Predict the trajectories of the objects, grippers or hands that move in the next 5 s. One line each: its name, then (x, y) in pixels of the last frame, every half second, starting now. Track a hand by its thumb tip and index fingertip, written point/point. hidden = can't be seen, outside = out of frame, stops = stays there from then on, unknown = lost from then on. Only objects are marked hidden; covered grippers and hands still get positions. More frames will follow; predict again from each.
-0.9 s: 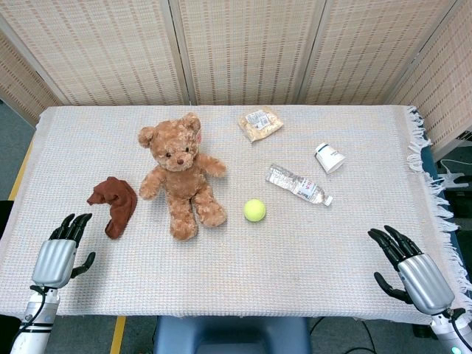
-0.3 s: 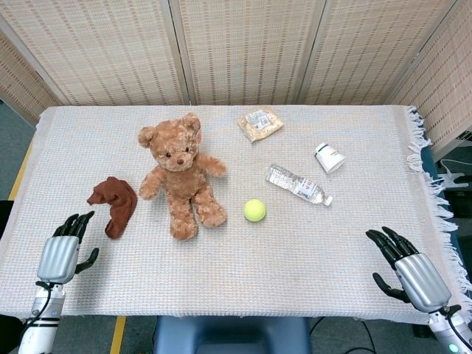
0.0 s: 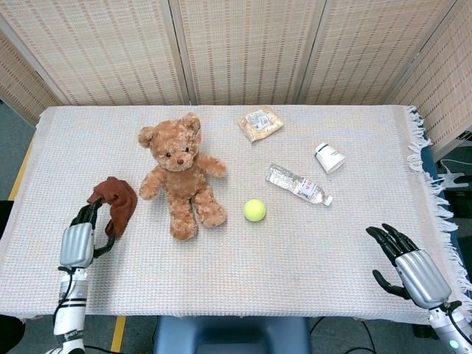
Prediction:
left robot hand: (112, 235)/(101, 199) (129, 211)/(112, 177) (143, 201)/(125, 168) (150, 202)/(133, 170) (158, 203)/(142, 171) (163, 200)/(149, 172) (156, 193)/(146, 173) (159, 195)/(149, 175) (160, 197)/(150, 178) (159, 193)/(148, 170) (141, 203)/(129, 167)

